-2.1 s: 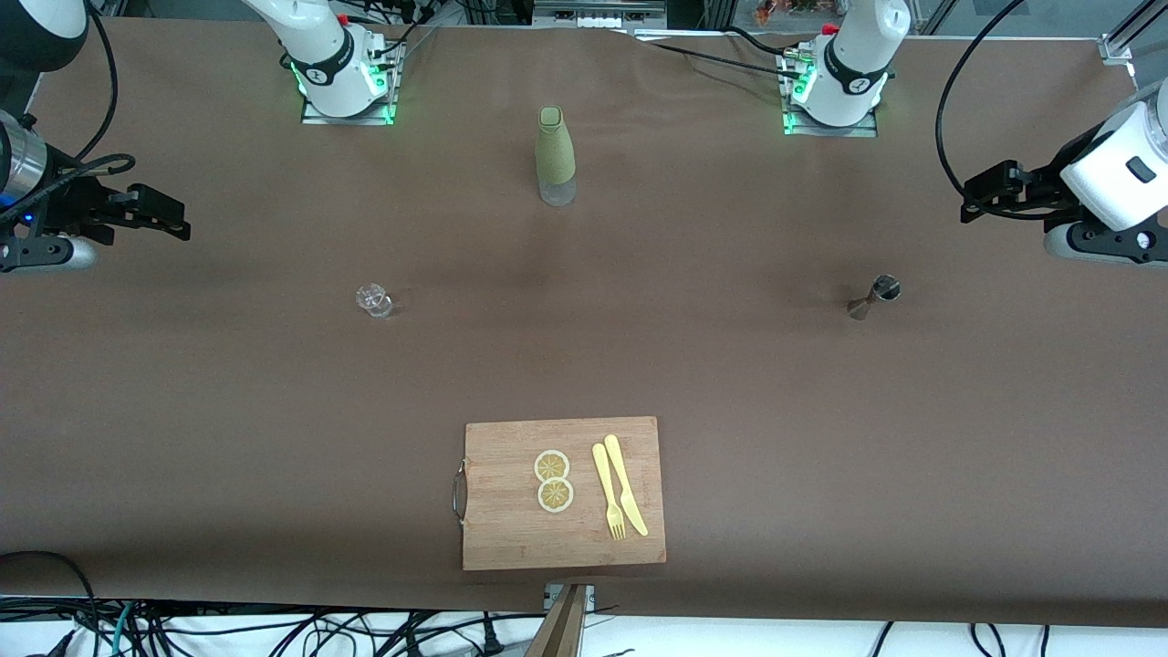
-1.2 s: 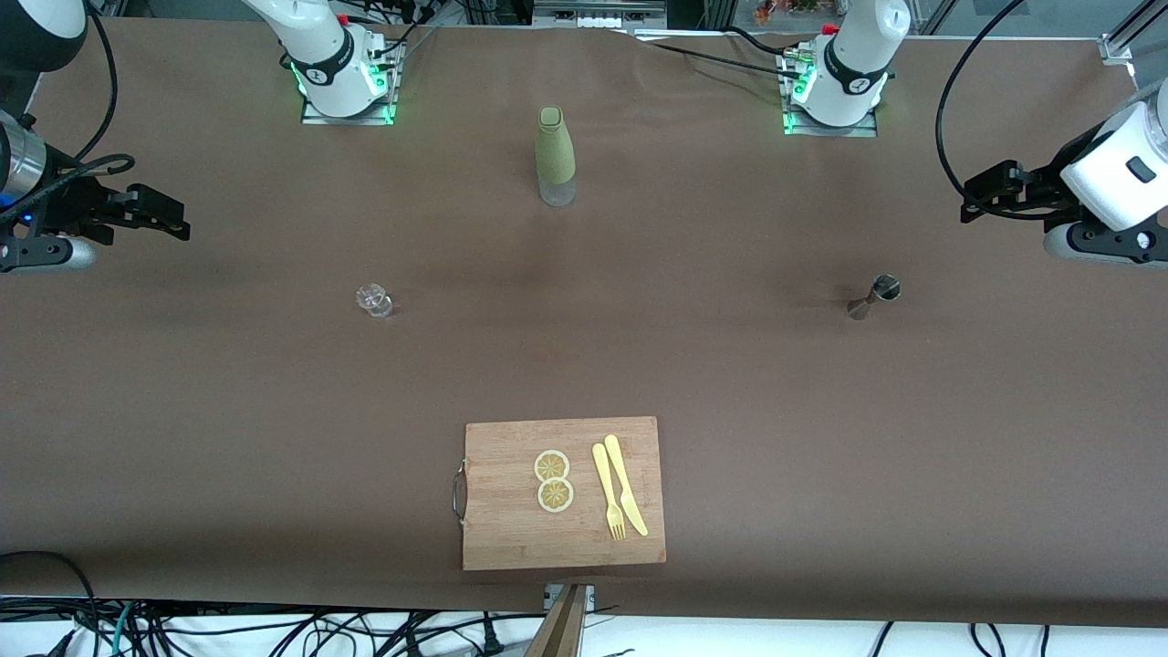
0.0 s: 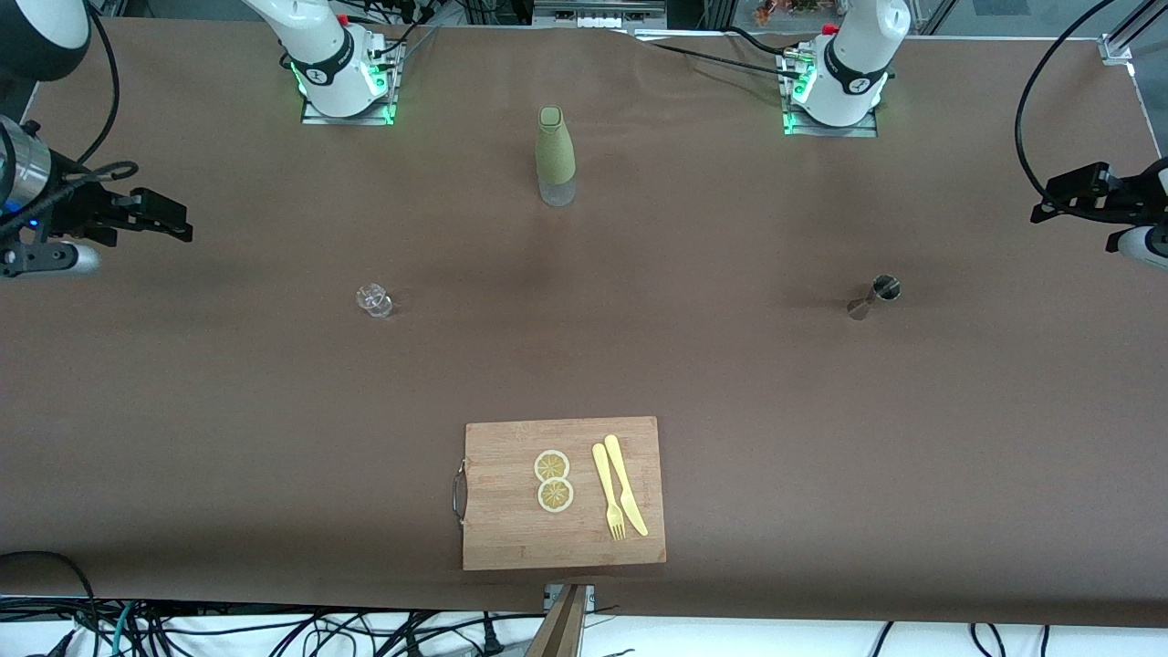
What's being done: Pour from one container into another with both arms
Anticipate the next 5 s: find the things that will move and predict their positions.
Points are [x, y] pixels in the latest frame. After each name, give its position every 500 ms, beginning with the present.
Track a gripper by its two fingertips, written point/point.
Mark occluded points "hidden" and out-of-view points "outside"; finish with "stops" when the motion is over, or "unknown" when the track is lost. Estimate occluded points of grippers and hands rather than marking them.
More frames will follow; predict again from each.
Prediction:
robot's left gripper: [1036, 216]/[1105, 242] [1049, 219]/[1086, 264] [1018, 231]/[1024, 287] [972, 261]/[970, 314] [935, 277]/[937, 325] [909, 285]/[915, 331] [886, 288]/[891, 333] [871, 285]/[875, 330] [868, 282]/[872, 325] stops
robot's right gripper: [117, 240]/[186, 236] [136, 262]/[193, 242] [139, 288]/[176, 247] [182, 311]/[198, 261] [258, 334]/[257, 285] [310, 339]/[303, 291] [352, 337]/[341, 291] [365, 331]/[354, 287] [378, 318]/[364, 277] [383, 314]/[371, 277] [386, 305]/[379, 283]

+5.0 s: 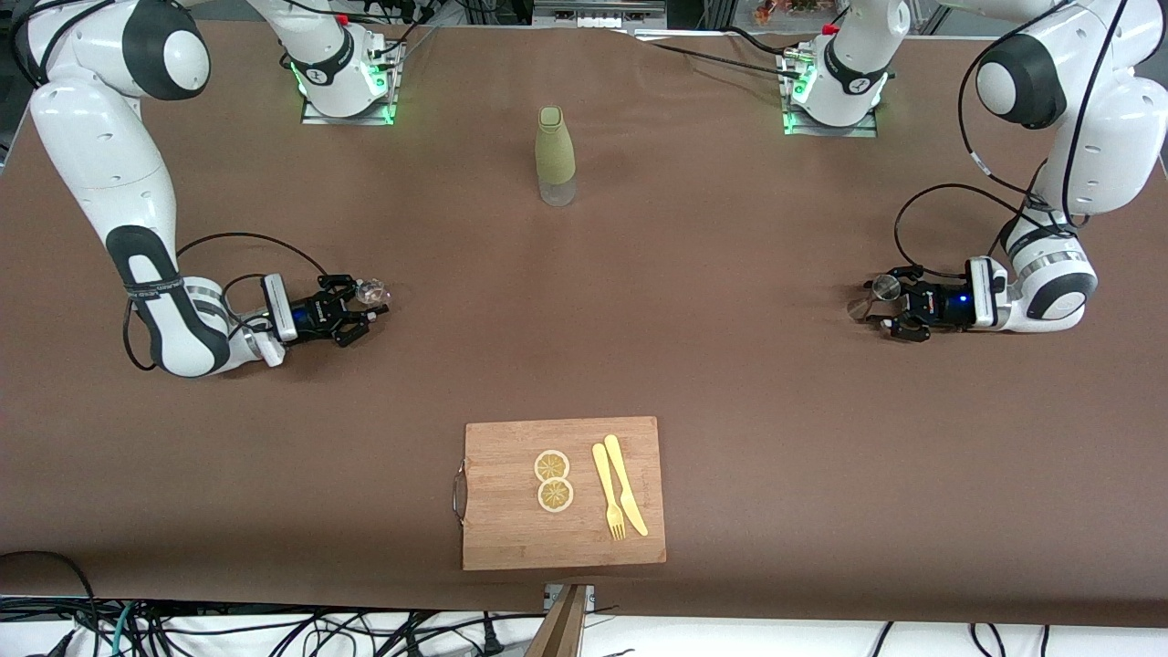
small clear glass cup: [372, 296] [373, 304] [379, 315] [408, 333] [462, 355] [522, 376] [542, 358] [562, 341] [568, 330] stops
metal jigger: [874, 297] [874, 299] [863, 301] [811, 315] [736, 334] [677, 339] [644, 336] [611, 334] [593, 333] stops
robot's left gripper: [866, 287]/[868, 318] [864, 297]/[864, 307] [858, 297]/[859, 307] [805, 316]/[805, 326] [729, 335]/[729, 346] [669, 340]/[670, 351] [624, 338]/[625, 349] [595, 334]/[596, 345] [587, 331]/[588, 342] stops
robot's right gripper: [386, 305]/[379, 283] [385, 310]/[378, 288] [395, 325]/[387, 299] [418, 344]/[410, 317] [476, 369]/[473, 340] [530, 390]/[535, 361] [566, 360]/[571, 331] [571, 351]/[573, 321] [559, 349]/[559, 321] [552, 343]/[551, 316] [554, 341]/[551, 314]

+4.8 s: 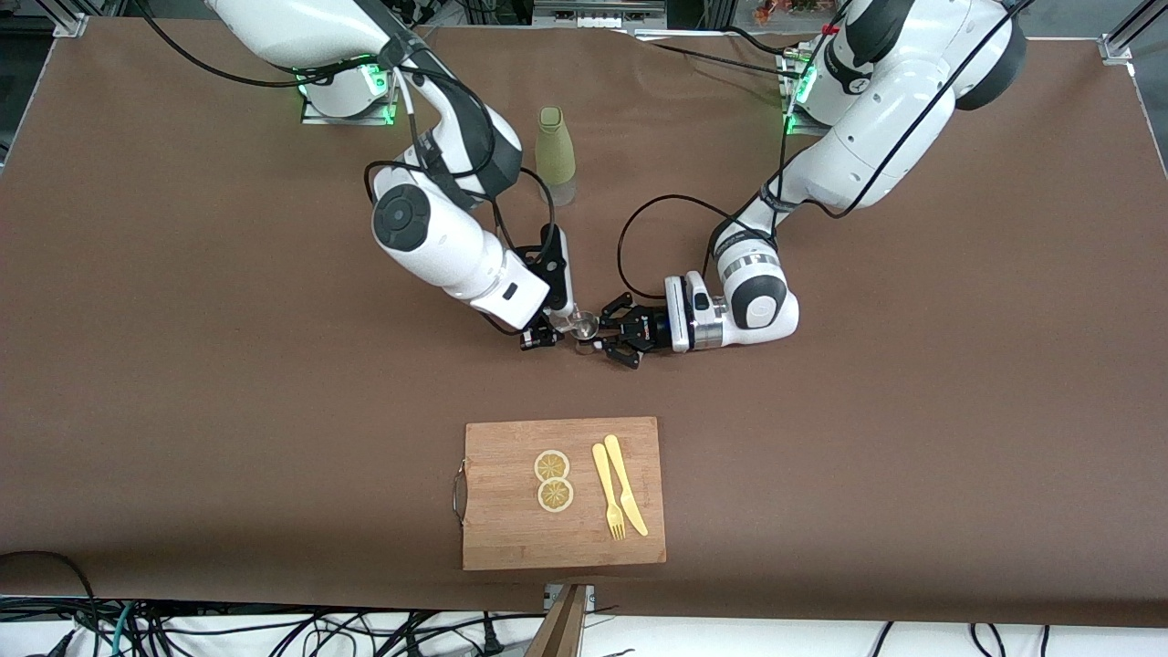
small clear glass cup: [575, 325] [575, 323] [575, 321] [574, 324] [549, 327] [462, 334] [385, 332] [351, 331] stops
metal jigger: [584, 336] [584, 336] [584, 336] [584, 336] [584, 336] [598, 339] [664, 330] [764, 314] [858, 302] [893, 298] [894, 302]
robot's left gripper: [578, 333]/[579, 343] [578, 333]/[579, 343] [578, 333]/[579, 343] [578, 333]/[578, 343] [577, 333]/[578, 344] [589, 339]/[590, 350] [651, 330]/[652, 340] [761, 313]/[760, 323] [853, 302]/[853, 312] [888, 297]/[890, 307] [884, 302]/[886, 312]
robot's right gripper: [557, 339]/[555, 312] [554, 340]/[553, 313] [556, 339]/[554, 312] [557, 336]/[557, 308] [542, 342]/[548, 313] [468, 354]/[470, 323] [393, 346]/[389, 317] [363, 343]/[358, 317] [359, 340]/[354, 316] [356, 339]/[352, 315] [348, 348]/[340, 303]

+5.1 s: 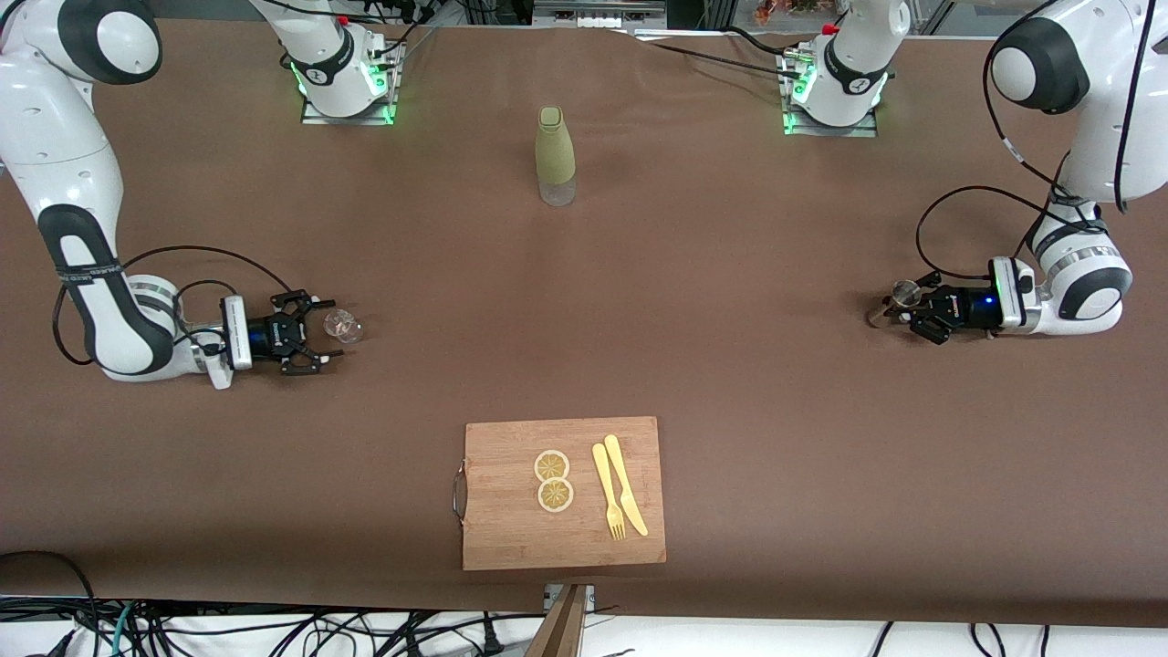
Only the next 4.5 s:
robot's left gripper: [884, 303]/[885, 313] [881, 305]/[883, 315] [880, 307]/[881, 319] [890, 296]/[893, 338] [950, 305]/[945, 353] [1023, 294]/[1025, 348] [1005, 271]/[1038, 310] [973, 225]/[1039, 242] [943, 188]/[1019, 199] [965, 231]/[1041, 235]
robot's right gripper: [342, 349]/[335, 304] [272, 340]/[264, 291] [211, 317]/[213, 262] [203, 291]/[230, 241] [156, 242]/[212, 212] [132, 232]/[200, 224] [97, 226]/[168, 230] [92, 216]/[163, 225] [99, 208]/[170, 216] [100, 204]/[170, 212]

